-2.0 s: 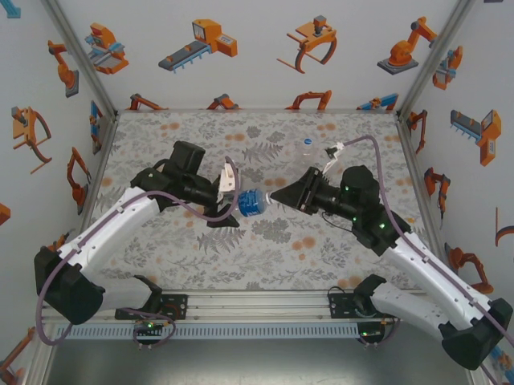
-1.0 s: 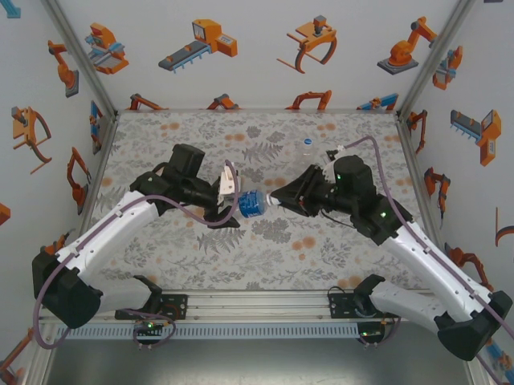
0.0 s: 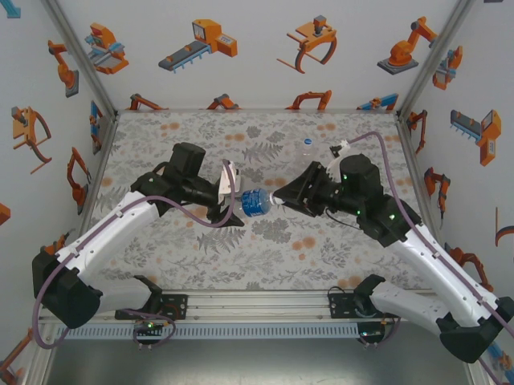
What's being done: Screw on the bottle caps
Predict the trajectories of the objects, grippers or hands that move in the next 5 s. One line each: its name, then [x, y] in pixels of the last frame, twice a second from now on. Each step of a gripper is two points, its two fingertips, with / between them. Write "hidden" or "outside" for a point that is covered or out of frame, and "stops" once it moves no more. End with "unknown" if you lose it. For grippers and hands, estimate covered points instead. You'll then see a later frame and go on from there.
robot's right gripper: [284, 180]/[291, 187] [284, 178]/[291, 186] [290, 169]/[300, 173] [284, 208]/[288, 186] [278, 209]/[278, 189] [274, 208]/[274, 195] [273, 187]/[278, 183] [278, 182]/[282, 188] [279, 182]/[283, 187] [276, 184]/[283, 190] [282, 176]/[293, 183]

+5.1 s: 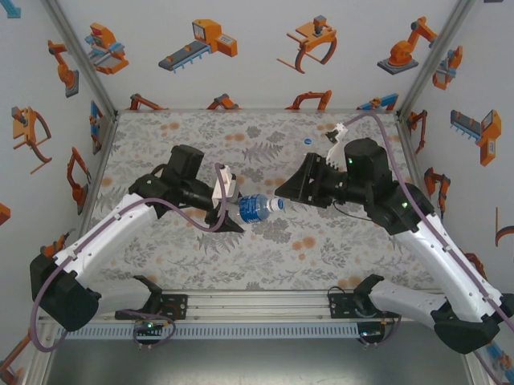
robot's right gripper: [283, 175]/[295, 180] [285, 208]/[289, 183] [276, 211]/[276, 189] [275, 209]/[274, 193] [270, 202]/[272, 193] [272, 189]/[276, 194] [276, 181]/[286, 190] [279, 203]/[286, 183] [272, 212]/[271, 192] [270, 208]/[269, 196] [269, 186]/[274, 183]

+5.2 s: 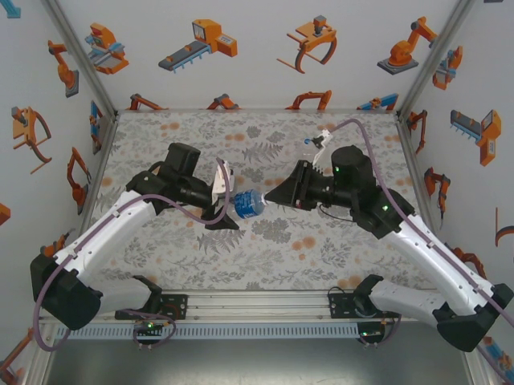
blue-label clear bottle: [245, 205] [247, 204] [250, 204] [250, 207] [249, 208] [246, 204] [247, 203] [249, 213] [250, 217] [250, 217] [249, 213]
white and blue bottle cap: [268, 199] [271, 198] [275, 199] [274, 202] [273, 203] [270, 197] [270, 197] [274, 209] [275, 215] [275, 215] [273, 208]
robot's left gripper: [248, 201]/[245, 220] [251, 200]/[248, 219] [252, 200]/[248, 220] [253, 203]/[248, 223] [252, 205]/[247, 225] [247, 198]/[245, 218] [250, 198]/[248, 218] [254, 213]/[247, 233] stops
robot's right gripper: [271, 181]/[277, 184] [274, 175]/[282, 180] [273, 184]/[279, 170] [272, 206]/[272, 188] [268, 199]/[268, 195] [273, 178]/[277, 181] [272, 170]/[282, 171] [273, 210]/[273, 187] [271, 223]/[268, 207] [272, 224]/[269, 206] [268, 206]/[271, 196]

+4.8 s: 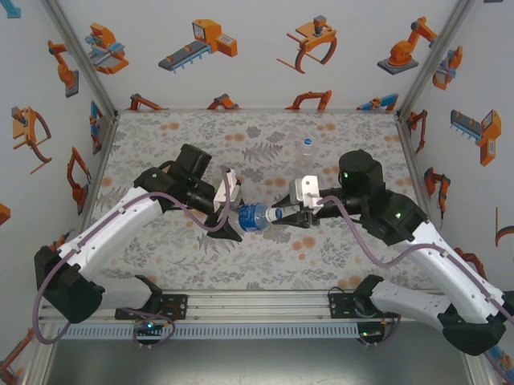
blue-label clear bottle: [250, 217] [249, 205] [251, 199] [251, 197] [247, 205] [247, 209] [253, 196] [259, 179] [266, 167] [275, 155] [274, 158]
white and blue bottle cap: [275, 214] [269, 198] [267, 188] [267, 187] [259, 197] [259, 202] [264, 184] [267, 160] [268, 154] hidden hidden
robot's left gripper: [254, 214]/[247, 233] [251, 202]/[248, 221] [251, 194]/[251, 213] [260, 196]/[251, 217] [258, 206]/[243, 226] [258, 209]/[242, 229] [263, 197]/[256, 219] [264, 171]/[273, 190] [248, 157]/[267, 185] [193, 144]/[219, 164] [181, 158]/[204, 171]
robot's right gripper: [270, 219]/[268, 206] [272, 181]/[278, 183] [272, 169]/[281, 176] [285, 173]/[291, 150] [267, 208]/[260, 181] [265, 204]/[260, 188] [262, 182]/[263, 168] [266, 146]/[275, 140] [269, 139]/[279, 135] [272, 131]/[281, 127] [268, 135]/[276, 132]

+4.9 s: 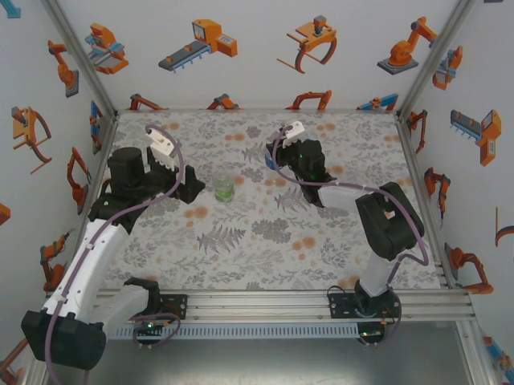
green-label clear bottle: [224, 187] [224, 187] [224, 187] [224, 187] [224, 187] [224, 187] [226, 185] [231, 176] [221, 188] [215, 188] [213, 185]
robot's left gripper: [180, 158]/[204, 171] [182, 159]/[205, 172] [179, 157]/[203, 170] [172, 157]/[197, 168] [174, 157]/[197, 167] [177, 158]/[199, 169] [187, 158]/[203, 172] [206, 162]/[214, 188] [219, 173]/[221, 201] [224, 181]/[223, 203] [224, 184]/[223, 201]
robot's right gripper: [268, 136]/[276, 133] [269, 141]/[278, 136] [269, 136]/[282, 129] [235, 166]/[254, 145] [217, 182]/[229, 163] [214, 181]/[221, 170] [218, 179]/[224, 168] [226, 170]/[231, 156] [215, 186]/[216, 171] [209, 185]/[210, 169] [208, 186]/[210, 168]

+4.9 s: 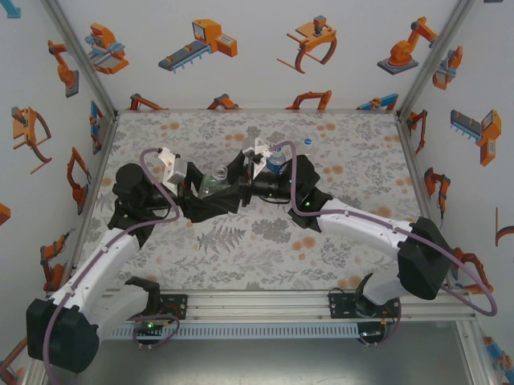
green-label clear bottle: [214, 186] [213, 180] [206, 173] stops
robot's left gripper: [224, 185]/[223, 201] [221, 180]/[222, 195] [212, 172]/[216, 185] stops
robot's right gripper: [207, 186]/[209, 170] [231, 177]/[239, 155] [272, 171]/[283, 167] [278, 192]/[293, 190] [278, 194]/[291, 191] [279, 193]/[289, 192] [272, 214]/[281, 212] [268, 233]/[280, 229] stops

